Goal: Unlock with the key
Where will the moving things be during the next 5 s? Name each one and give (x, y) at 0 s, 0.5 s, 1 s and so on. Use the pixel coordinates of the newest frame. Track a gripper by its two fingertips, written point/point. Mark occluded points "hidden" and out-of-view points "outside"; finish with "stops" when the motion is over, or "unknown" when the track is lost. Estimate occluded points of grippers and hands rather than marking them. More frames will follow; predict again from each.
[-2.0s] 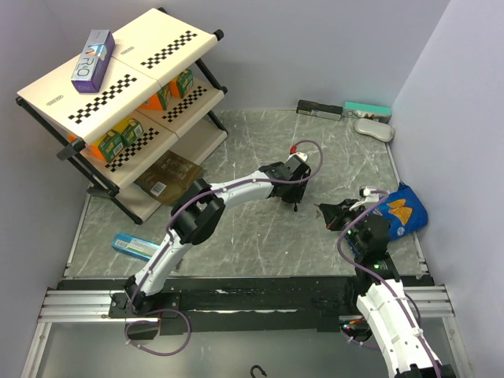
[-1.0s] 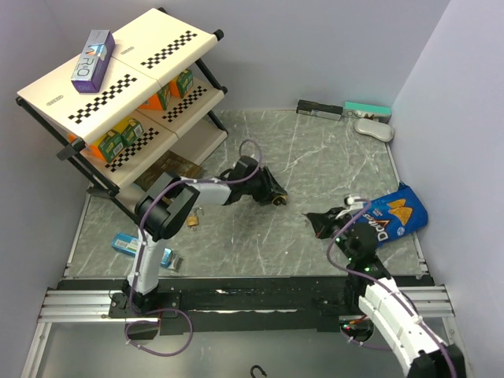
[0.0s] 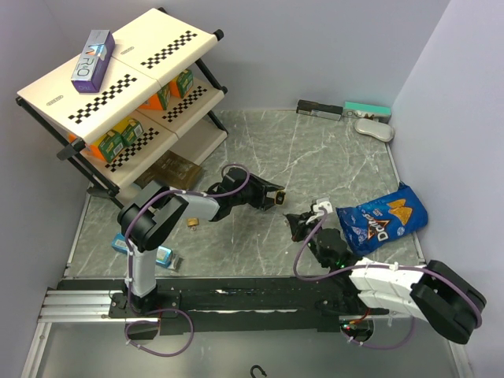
small keys on a ring: (285, 217) (287, 209) (285, 204) (285, 202) (285, 202) (285, 202) (284, 202) (282, 202) (281, 203) stops
robot's right gripper: (288, 214)/(288, 214) (288, 205)/(288, 205) (286, 200)/(286, 200) (286, 199)/(286, 199) (287, 199)/(287, 199) (287, 201)/(287, 201) (285, 200)/(285, 200) (281, 201)/(281, 201) (280, 203)/(280, 203) stops

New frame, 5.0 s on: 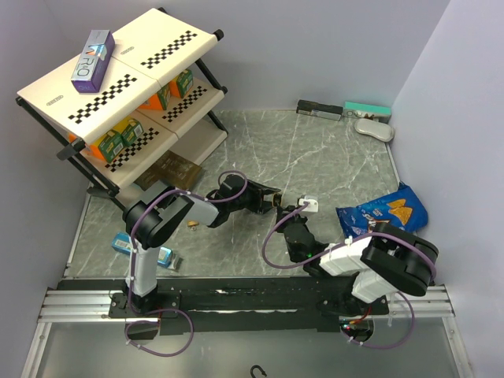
yellow padlock with black shackle: (275, 200) (275, 198) (274, 196) (274, 195) (276, 194) (279, 195) (282, 198) (280, 201) (265, 199) (251, 195) hidden
small keys on a ring: (278, 205) (278, 203) (277, 202) (276, 201) (278, 200) (283, 200) (291, 201) (302, 201) (300, 204) (298, 209) (297, 211)
robot's left gripper: (278, 202)/(280, 191) (278, 201)/(280, 190) (278, 199)/(279, 188) (278, 198)/(279, 187) (277, 195)/(278, 184) (285, 197)/(286, 186) (288, 201)/(289, 190) (281, 203)/(284, 193) (264, 201)/(271, 192) (244, 192)/(254, 189) (234, 193)/(256, 193)
robot's right gripper: (279, 206)/(279, 206) (279, 204)/(279, 204) (278, 202)/(278, 202) (277, 201)/(277, 201) (276, 198)/(276, 198) (286, 198)/(286, 198) (289, 203)/(289, 203) (305, 201)/(305, 201) (305, 203)/(305, 203) (302, 207)/(302, 207) (299, 208)/(299, 208)

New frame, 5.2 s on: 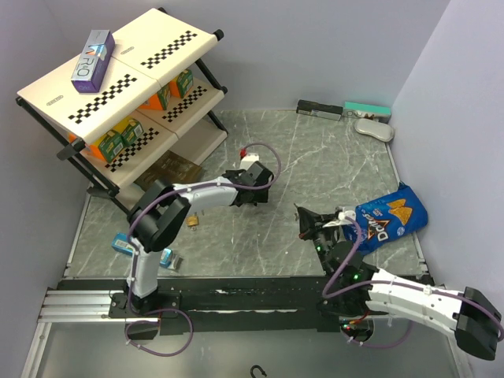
small keys on a ring: (296, 211) (304, 198) (290, 205) (291, 205) (293, 205) (291, 204) (268, 200) (261, 218) (259, 222) stops
robot's left gripper: (234, 194)/(259, 195) (248, 156)/(270, 160) (283, 177)/(290, 183) (290, 186)/(293, 190) (293, 192)/(294, 194) (291, 193)/(291, 193) (266, 193)/(266, 193) (259, 208)/(259, 208) stops
robot's right gripper: (300, 207)/(300, 207) (308, 194)/(308, 194) (294, 199)/(294, 199) (296, 198)/(296, 198) (298, 196)/(298, 196) (297, 197)/(298, 196) (288, 203)/(295, 193) (266, 219)/(267, 212) (257, 223)/(258, 219) (257, 222)/(259, 214) (254, 223)/(255, 218)

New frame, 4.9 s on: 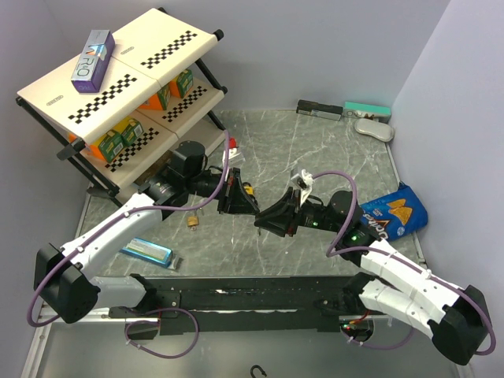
yellow padlock with black shackle: (247, 191) (247, 191) (247, 191) (247, 191) (247, 191) (245, 191) (245, 191) (245, 192) (242, 197) (242, 200) (246, 198)
small keys on a ring: (258, 225) (258, 224) (257, 223) (263, 213) (282, 204) (290, 207) (291, 211) (290, 212) (279, 222) (265, 229) (255, 225)
robot's left gripper: (258, 211)/(258, 211) (258, 211)/(258, 211) (258, 212)/(258, 212) (253, 191)/(258, 210) (231, 180)/(252, 181) (234, 181)/(257, 184) (232, 192)/(253, 196) (236, 191)/(252, 197) (241, 192)/(252, 193) (242, 202)/(250, 195) (245, 197)/(252, 190)
robot's right gripper: (254, 222)/(255, 217) (254, 225)/(255, 220) (255, 221)/(255, 221) (258, 215)/(258, 215) (282, 205)/(282, 205) (290, 209)/(290, 209) (290, 210)/(290, 210) (289, 212)/(289, 212) (284, 218)/(284, 218) (261, 228)/(261, 228) (250, 224)/(250, 224)

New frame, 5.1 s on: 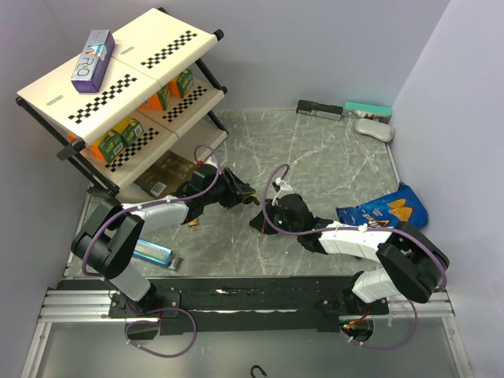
yellow padlock with black shackle: (247, 198) (249, 198) (249, 198) (249, 198) (249, 197) (249, 197) (250, 195) (252, 191) (254, 188) (256, 183) (258, 178)
small keys on a ring: (252, 224) (254, 215) (254, 212) (255, 209) (255, 206) (256, 204) (256, 200) (257, 196) (258, 194) stops
robot's left gripper: (246, 197)/(254, 190) (248, 199)/(256, 192) (249, 199)/(256, 193) (249, 199)/(257, 193) (249, 199)/(257, 193) (249, 198)/(257, 192) (249, 196)/(258, 191) (250, 192)/(259, 187) (252, 189)/(261, 185) (255, 186)/(264, 182) (256, 180)/(265, 176)
robot's right gripper: (251, 223)/(251, 223) (252, 216)/(252, 216) (253, 215)/(253, 215) (252, 214)/(252, 214) (253, 213)/(253, 213) (253, 212)/(253, 212) (254, 210)/(254, 210) (254, 206)/(254, 206) (256, 203)/(256, 203) (258, 194)/(258, 194) (258, 189)/(258, 189)

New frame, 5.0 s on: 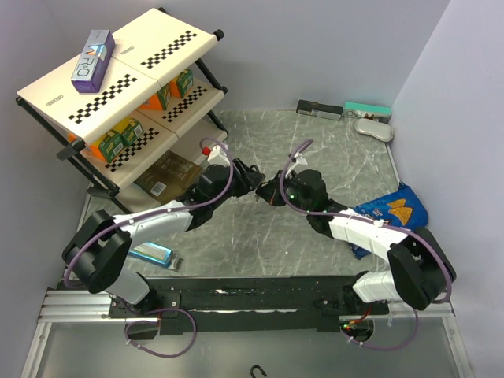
yellow padlock with black shackle: (257, 178) (264, 171) (267, 169) (257, 177) (256, 186) (256, 195) (255, 199) (253, 200) (251, 199) (248, 198) (239, 204)
small keys on a ring: (257, 191) (264, 188) (266, 188) (259, 188) (255, 199) (251, 210) (248, 215) (246, 217) (242, 217) (239, 217) (232, 223)
robot's left gripper: (255, 180)/(264, 177) (265, 173)/(274, 172) (267, 172)/(276, 172) (255, 178)/(265, 177) (255, 186)/(263, 189) (255, 195)/(260, 202) (253, 197)/(257, 205) (250, 196)/(256, 204) (245, 195)/(253, 202) (248, 197)/(256, 204) (241, 194)/(250, 201)
robot's right gripper: (258, 189)/(258, 189) (266, 184)/(266, 184) (267, 183)/(267, 183) (275, 190)/(284, 190) (275, 191)/(286, 188) (260, 190)/(268, 184) (261, 184)/(271, 180) (269, 179)/(282, 177) (248, 183)/(257, 183) (237, 181)/(244, 182) (254, 174)/(262, 174)

